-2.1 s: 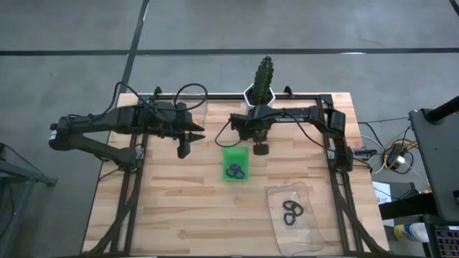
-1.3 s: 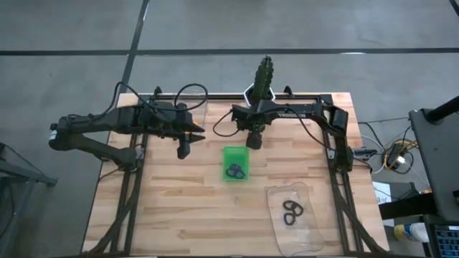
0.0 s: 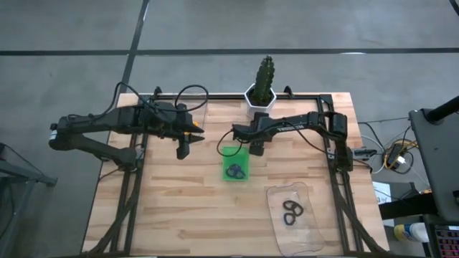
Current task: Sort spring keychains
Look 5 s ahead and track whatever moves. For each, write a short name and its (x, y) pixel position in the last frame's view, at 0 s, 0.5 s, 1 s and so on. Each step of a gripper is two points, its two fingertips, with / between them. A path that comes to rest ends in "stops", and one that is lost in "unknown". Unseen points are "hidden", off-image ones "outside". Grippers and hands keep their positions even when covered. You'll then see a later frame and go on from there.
orange spring keychain: hidden hidden hidden hidden hidden hidden (241, 125) (234, 118) (232, 109) (227, 109) (226, 110)
robot's left gripper: (203, 132)/(204, 138) (203, 132)/(204, 138) (204, 133)/(205, 139) (205, 134)/(206, 140) (205, 134)/(206, 140) (206, 136)/(206, 141) (215, 128)/(216, 134) (218, 113)/(220, 119) (221, 113)/(222, 119) (222, 107)/(224, 113) (223, 107)/(225, 112)
robot's right gripper: (258, 137)/(259, 128) (260, 134)/(262, 127) (260, 132)/(261, 127) (261, 130)/(261, 129) (260, 131)/(260, 131) (251, 129)/(251, 129) (246, 121)/(246, 121) (239, 116)/(239, 116) (237, 107)/(237, 107) (234, 107)/(234, 107) (230, 110)/(230, 110)

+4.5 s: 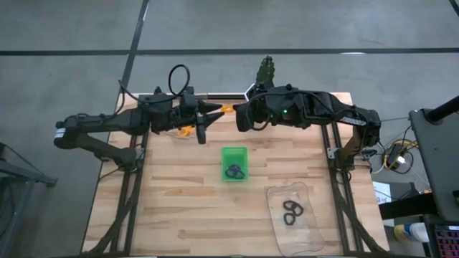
orange spring keychain: (227, 109) (226, 110) (215, 104) (193, 99) (185, 108) (188, 115) (191, 122) stops
robot's left gripper: (222, 107)/(224, 113) (223, 107)/(225, 112) (217, 106)/(217, 107) (188, 97)/(189, 98) (185, 116)/(186, 116) (191, 124)/(195, 124) (196, 110)/(200, 112) (188, 133)/(188, 134) (168, 142)/(168, 142) (172, 150)/(172, 150) (181, 158)/(181, 158)
robot's right gripper: (234, 107)/(234, 107) (230, 110)/(230, 110) (229, 109)/(231, 107) (226, 112)/(234, 104) (225, 120)/(232, 111) (226, 128)/(231, 118) (230, 129)/(235, 122) (218, 155)/(218, 155) (257, 146)/(257, 146) (281, 149)/(281, 149) (292, 154)/(292, 154)

